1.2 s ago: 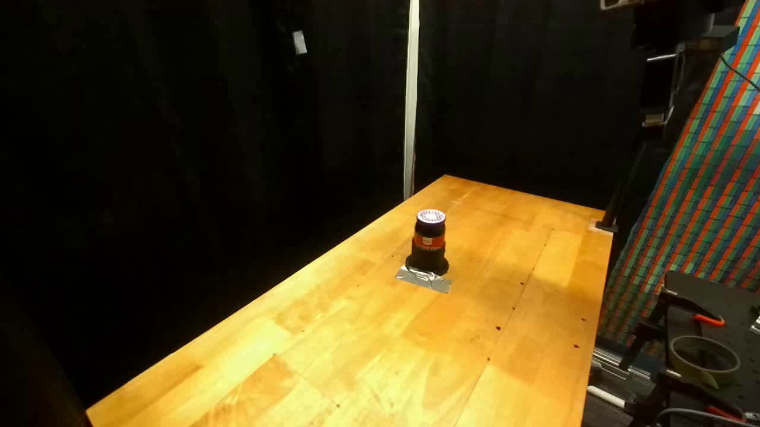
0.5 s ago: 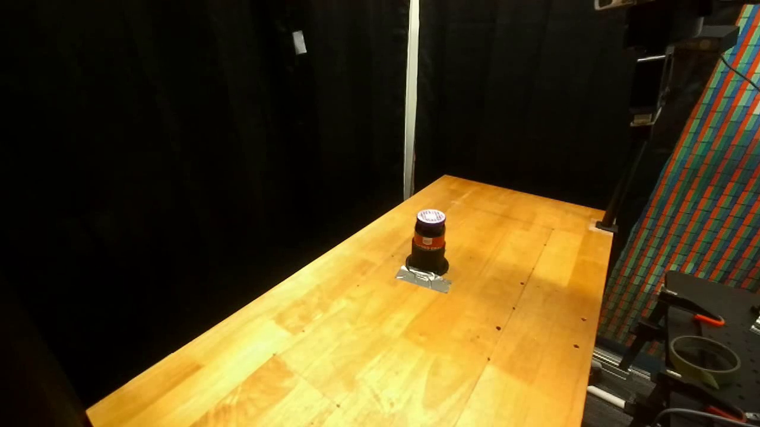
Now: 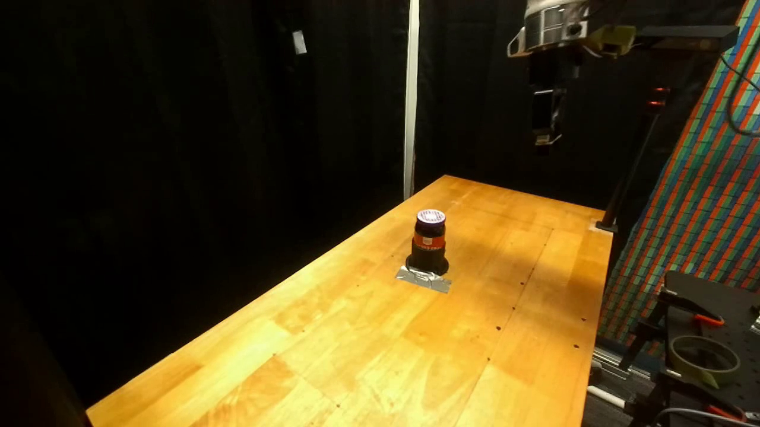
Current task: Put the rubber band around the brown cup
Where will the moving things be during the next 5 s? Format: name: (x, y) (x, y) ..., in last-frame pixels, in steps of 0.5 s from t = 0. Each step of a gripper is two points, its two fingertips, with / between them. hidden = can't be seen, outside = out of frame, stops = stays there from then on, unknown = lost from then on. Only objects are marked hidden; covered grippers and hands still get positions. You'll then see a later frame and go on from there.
thin rubber band: (552, 128) (476, 166) (446, 187) (420, 206) (422, 215) (428, 222) (432, 227) (434, 229) (435, 231) (442, 230) (449, 228)
gripper: (555, 147)/(546, 156) (484, 180)/(474, 187) (445, 195)/(433, 204) (429, 210)/(417, 219) (431, 220)/(419, 231) (444, 223)/(433, 239) (453, 223)/(442, 241) (460, 226)/(449, 245) (456, 238)/(449, 249) (465, 249)/(464, 252) (479, 232)/(477, 235)

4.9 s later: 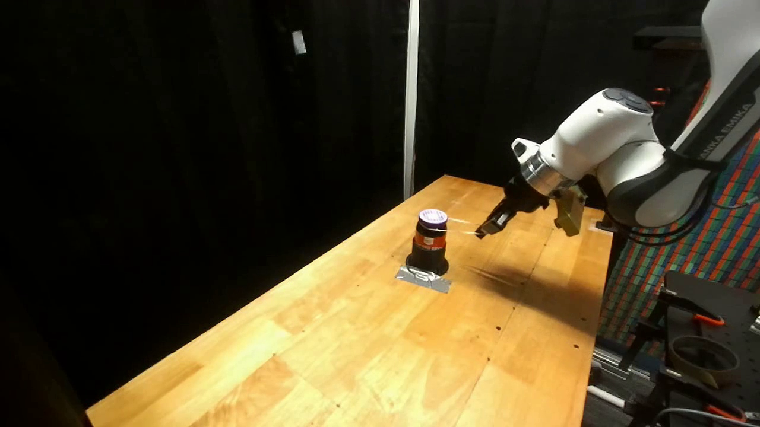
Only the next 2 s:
thin rubber band: (449, 228) (451, 230) (453, 233) (446, 233) (433, 233)
gripper: (479, 235)/(477, 238) (488, 250)/(486, 253) (485, 251)/(483, 255) (470, 233)/(467, 237) (482, 234)/(475, 245)

